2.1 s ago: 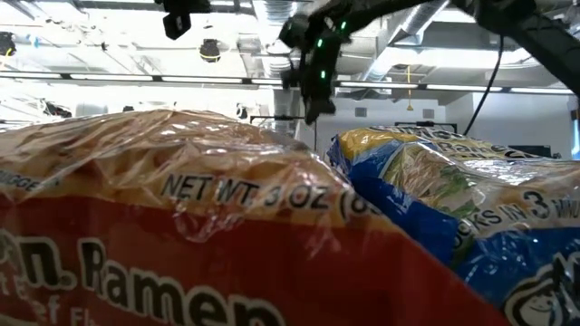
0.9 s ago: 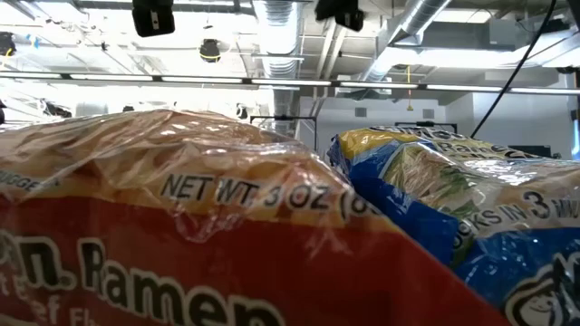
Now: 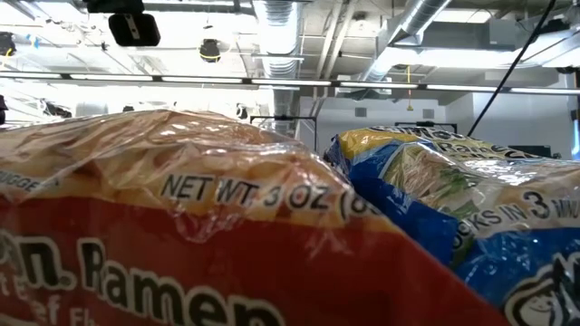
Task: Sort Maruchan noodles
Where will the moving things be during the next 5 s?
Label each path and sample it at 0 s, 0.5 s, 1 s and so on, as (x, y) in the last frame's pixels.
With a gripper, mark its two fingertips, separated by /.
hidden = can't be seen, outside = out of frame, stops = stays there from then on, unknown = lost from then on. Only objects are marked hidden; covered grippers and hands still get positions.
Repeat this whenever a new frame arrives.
robot's left gripper: (93, 7)/(90, 1) (87, 1)/outside outside outside (87, 11)/(84, 6) (98, 19)/(97, 15) (81, 23)/(80, 19) (92, 31)/(93, 20) (157, 38)/(158, 23) (195, 114)/(200, 100) (233, 148)/(240, 133)
robot's right gripper: outside outside (461, 61)/(467, 63) (399, 108)/(404, 111) (386, 93)/(391, 99) (343, 42)/(343, 52) (332, 22)/(330, 33) (355, 78)/(357, 98) (360, 120)/(367, 139) (380, 136)/(387, 154) (359, 141)/(370, 161)

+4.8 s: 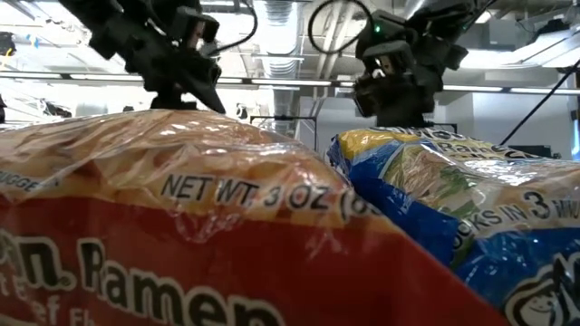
robot's left gripper: (220, 132)/(226, 117) (247, 175)/(255, 159) (261, 198)/(270, 182) (258, 209)/(268, 195) (259, 209)/(269, 194) (257, 210)/(268, 195) (263, 202)/(273, 187) (280, 145)/(284, 126) (283, 120)/(285, 103) (285, 119)/(284, 100) (282, 129)/(278, 108)
robot's right gripper: (370, 138)/(380, 157) (357, 151)/(370, 169) (356, 157)/(373, 174) (361, 163)/(382, 178) (350, 191)/(372, 204) (322, 203)/(342, 219) (336, 213)/(337, 214) (342, 168)/(342, 168) (368, 140)/(368, 140) (355, 123)/(355, 123) (346, 112)/(346, 112)

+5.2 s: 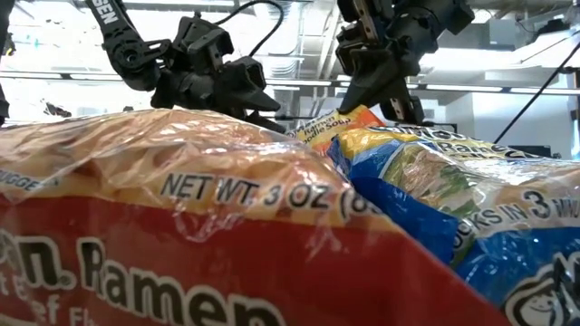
orange chicken ramen packet: (341, 148) (338, 140) (334, 132) (326, 119) (327, 114) (309, 116) (284, 116) (249, 108) (226, 110) (217, 111) hidden
robot's left gripper: (285, 124)/(280, 104) (292, 120)/(284, 104) (291, 128)/(285, 112) (285, 117)/(274, 98) (290, 103)/(288, 100) (288, 102)/(288, 101) (255, 94)/(255, 93) (230, 87)/(230, 87) (209, 98)/(209, 98) (207, 100)/(207, 100) (202, 122)/(202, 122)
robot's right gripper: (342, 111)/(342, 111) (340, 99)/(340, 99) (339, 95)/(339, 95) (321, 72)/(321, 72) (320, 72)/(320, 73) (312, 57)/(317, 74) outside/(328, 24) outside/(341, 14) (341, 11)/(343, 32) (341, 19)/(345, 39) (341, 19)/(345, 39)

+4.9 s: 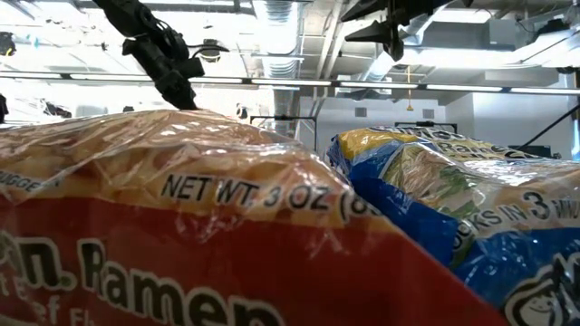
robot's left gripper: (202, 119)/(202, 119) (198, 145)/(198, 145) (204, 152)/(204, 152) (198, 161)/(198, 160) (198, 164)/(199, 164) (208, 154)/(209, 154) (223, 106)/(224, 102) (241, 12)/(236, 1) outside outside (133, 99)/(132, 83)
robot's right gripper: (341, 19)/(345, 38) (342, 24)/(346, 43) (342, 24)/(346, 43) (342, 24)/(346, 43) (342, 24)/(346, 43) (342, 24)/(346, 43) (340, 19)/(344, 38) outside outside outside outside

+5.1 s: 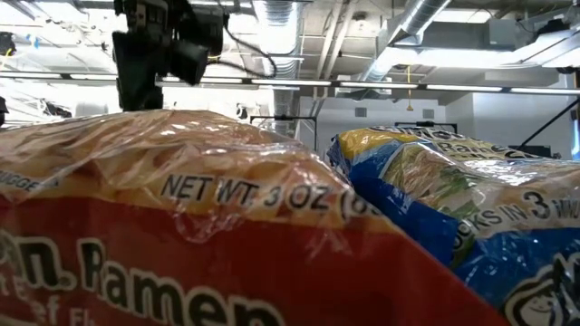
robot's left gripper: (131, 112)/(131, 96) (128, 157)/(127, 143) (115, 185)/(113, 170) (98, 176)/(96, 158) (72, 186)/(66, 167) (63, 182)/(62, 179) (100, 145)/(100, 145) (162, 109)/(162, 109) (163, 113)/(163, 113) stops
robot's right gripper: outside outside outside outside outside outside outside outside (286, 7)/(277, 32) (226, 63)/(227, 82) (208, 90)/(215, 105)

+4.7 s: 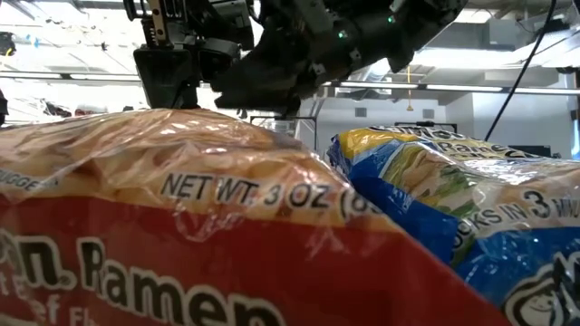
red ramen packet: (145, 135) (145, 136) hidden hidden hidden hidden (255, 138) (291, 122) (326, 110) (374, 110) (399, 124)
robot's left gripper: (165, 114)/(165, 114) (167, 114)/(167, 114) (168, 114)/(168, 114) (169, 115)/(169, 115) (169, 116)/(169, 116) (218, 93)/(218, 93) (238, 89)/(238, 89) (246, 85)/(246, 85) (244, 64)/(244, 64) (242, 64)/(242, 64) (244, 73)/(244, 73)
robot's right gripper: (215, 87)/(219, 103) (210, 100)/(218, 115) (197, 119)/(205, 135) (153, 142)/(165, 157) (158, 149)/(159, 149) (209, 143)/(209, 143) (263, 127)/(263, 127) (296, 99)/(296, 99) (334, 83)/(334, 83) (378, 90)/(378, 90) (399, 106)/(399, 106)

